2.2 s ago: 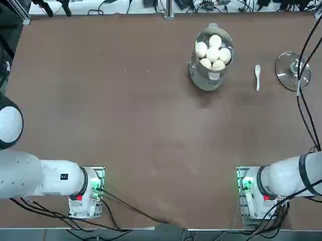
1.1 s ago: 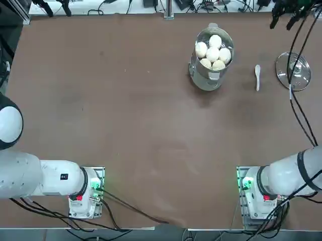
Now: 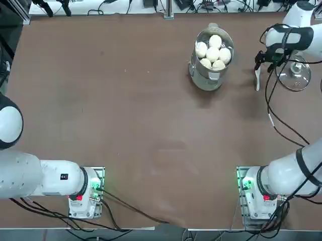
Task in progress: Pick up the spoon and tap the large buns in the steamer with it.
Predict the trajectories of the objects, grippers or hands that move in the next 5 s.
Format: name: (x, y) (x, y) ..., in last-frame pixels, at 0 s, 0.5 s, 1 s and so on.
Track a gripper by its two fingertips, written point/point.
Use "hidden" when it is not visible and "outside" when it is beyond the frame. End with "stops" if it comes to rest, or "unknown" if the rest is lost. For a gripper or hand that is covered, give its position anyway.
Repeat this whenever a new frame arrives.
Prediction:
white plastic spoon: (258, 77) (258, 77) (258, 77) (258, 77) (258, 77) (258, 77) (258, 77) (258, 77) (258, 77) (258, 77) (261, 70)
right gripper: (256, 70)/(269, 72) (254, 74)/(267, 76) (253, 79)/(265, 81) (253, 80)/(264, 83) (254, 81)/(262, 83) (254, 81)/(261, 83) (254, 81)/(260, 83) (255, 81)/(260, 83) (255, 82)/(260, 83) (255, 82)/(260, 83) (257, 75)/(262, 76)

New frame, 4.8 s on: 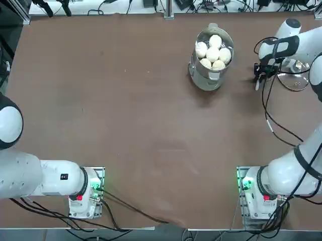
white plastic spoon: (259, 76) (263, 64) (251, 46) (237, 40) (222, 46) (218, 52) (216, 54) stops
right gripper: (255, 81)/(260, 82) (260, 68)/(265, 69) (247, 50)/(253, 51) (233, 44)/(239, 45) (218, 51)/(224, 52) (214, 57)/(219, 57) (213, 58)/(218, 59) stops

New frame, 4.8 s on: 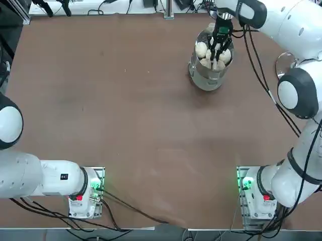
white plastic spoon: (215, 57) (216, 55) (216, 52) (216, 53) (217, 53) (227, 47) (243, 48) (260, 48) (253, 61) (250, 68) (248, 72)
right gripper: (212, 61)/(217, 61) (212, 59)/(218, 59) (213, 56)/(218, 57) (213, 57)/(218, 58) (214, 57)/(219, 58) (223, 51)/(229, 52) (239, 52)/(245, 53) (256, 53)/(262, 54) (250, 66)/(256, 67) (247, 72)/(253, 73) (245, 76)/(251, 77)

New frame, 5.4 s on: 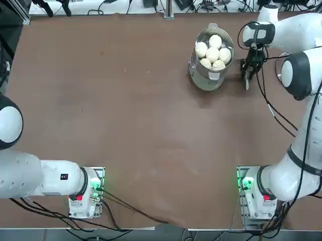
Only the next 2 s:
right gripper: (243, 79)/(250, 80) (242, 66)/(254, 67) (250, 35)/(264, 36) (256, 15)/(271, 17) outside

